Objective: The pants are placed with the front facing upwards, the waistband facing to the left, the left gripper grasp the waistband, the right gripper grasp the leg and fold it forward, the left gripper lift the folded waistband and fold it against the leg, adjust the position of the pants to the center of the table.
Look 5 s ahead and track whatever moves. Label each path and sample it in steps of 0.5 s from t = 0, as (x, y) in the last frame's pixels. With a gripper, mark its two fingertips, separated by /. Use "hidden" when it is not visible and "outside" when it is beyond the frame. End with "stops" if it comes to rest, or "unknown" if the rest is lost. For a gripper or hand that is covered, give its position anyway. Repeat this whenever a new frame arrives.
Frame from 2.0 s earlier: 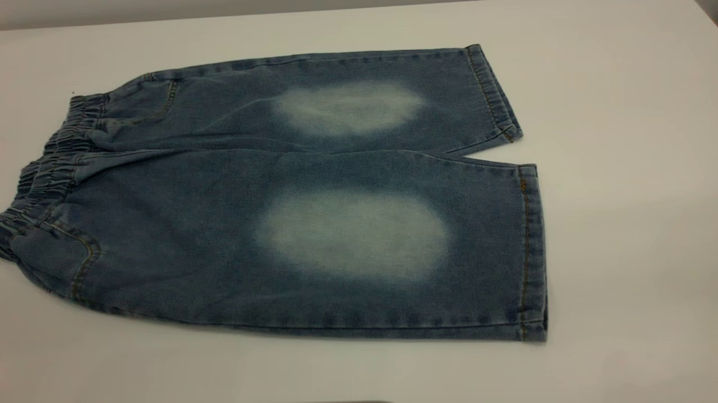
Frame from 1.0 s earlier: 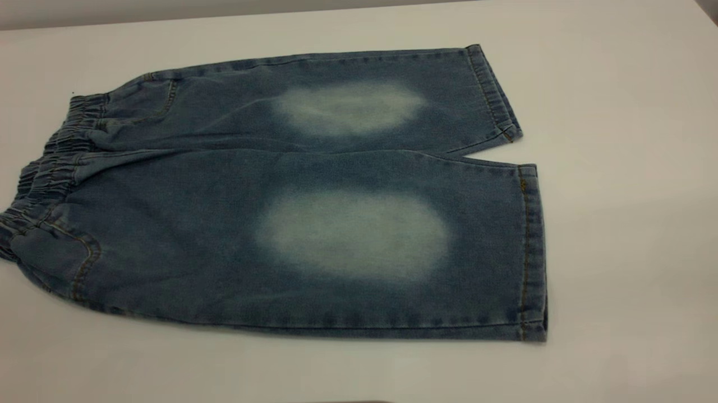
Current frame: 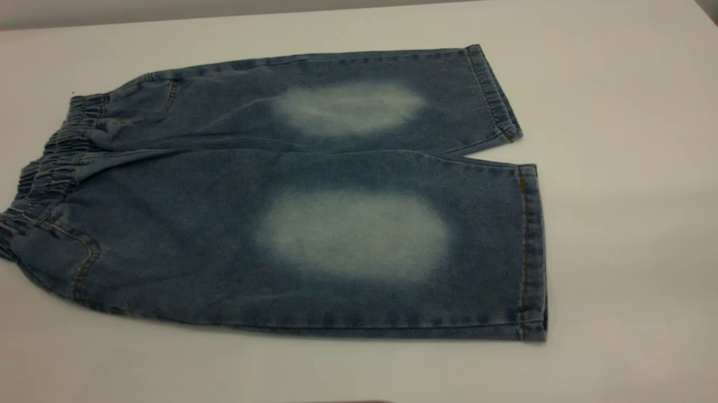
robot's left gripper: outside outside outside outside/(22, 206) outside/(50, 228) (25, 254)/(39, 248) (29, 192)/(34, 190) (65, 183)/(70, 181) (78, 181)/(83, 180) stops
robot's right gripper: outside outside (650, 115)/(693, 128) (628, 92)/(669, 107) (629, 88)/(671, 102) (627, 92)/(670, 111) (609, 278)/(655, 302) (532, 307)/(568, 340) (528, 322)/(564, 351) (504, 290)/(536, 318) (499, 294)/(502, 297)

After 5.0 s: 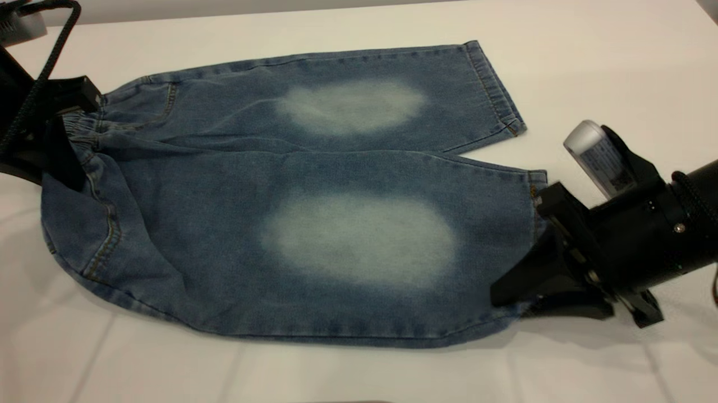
blue denim pants: (300, 197) (288, 167) (289, 125) (287, 93) (287, 116) (287, 111) stops
robot's left gripper: (78, 182)/(83, 181) (53, 140)/(58, 138) (82, 72)/(87, 68) (72, 47)/(76, 42) (90, 101)/(94, 96) (120, 85)/(123, 78) (98, 92)/(122, 59) (102, 62)/(138, 43) (72, 72)/(109, 57) (18, 123)/(57, 105) (25, 175)/(72, 151)
robot's right gripper: (499, 294)/(502, 297) (509, 147)/(510, 150) (496, 20)/(497, 23) outside (495, 31)/(495, 33) (483, 29)/(485, 37) (473, 6)/(480, 44) outside/(446, 23) outside/(425, 27) outside/(423, 34) outside/(422, 32)

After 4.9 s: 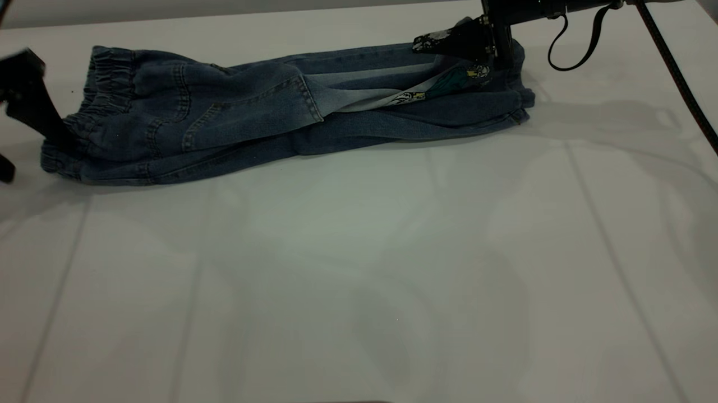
blue denim pants: (283, 107) (284, 106) (286, 105) (284, 99) (250, 82) (263, 78) (283, 84) (304, 90) (323, 99) (327, 101) (329, 100)
robot's left gripper: (18, 171)/(67, 148) (42, 180)/(86, 152) (81, 175)/(99, 162) (70, 123)/(74, 120) outside outside outside outside (389, 13)/(394, 13) (394, 55)/(428, 55) outside
robot's right gripper: outside/(422, 33) outside/(422, 33) outside/(418, 37) outside outside/(300, 31) (239, 95)/(270, 117) outside/(360, 5) outside outside outside outside

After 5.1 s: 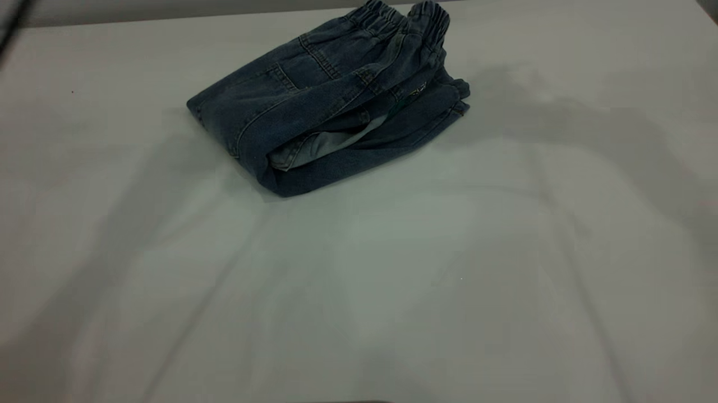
blue denim pants: (330, 100) (331, 100) (333, 100) (337, 102) (353, 109) stops
robot's right gripper: outside (340, 32)/(375, 19) (360, 102)/(390, 84) (378, 146)/(416, 138) (355, 129)/(397, 134) outside outside outside outside outside outside

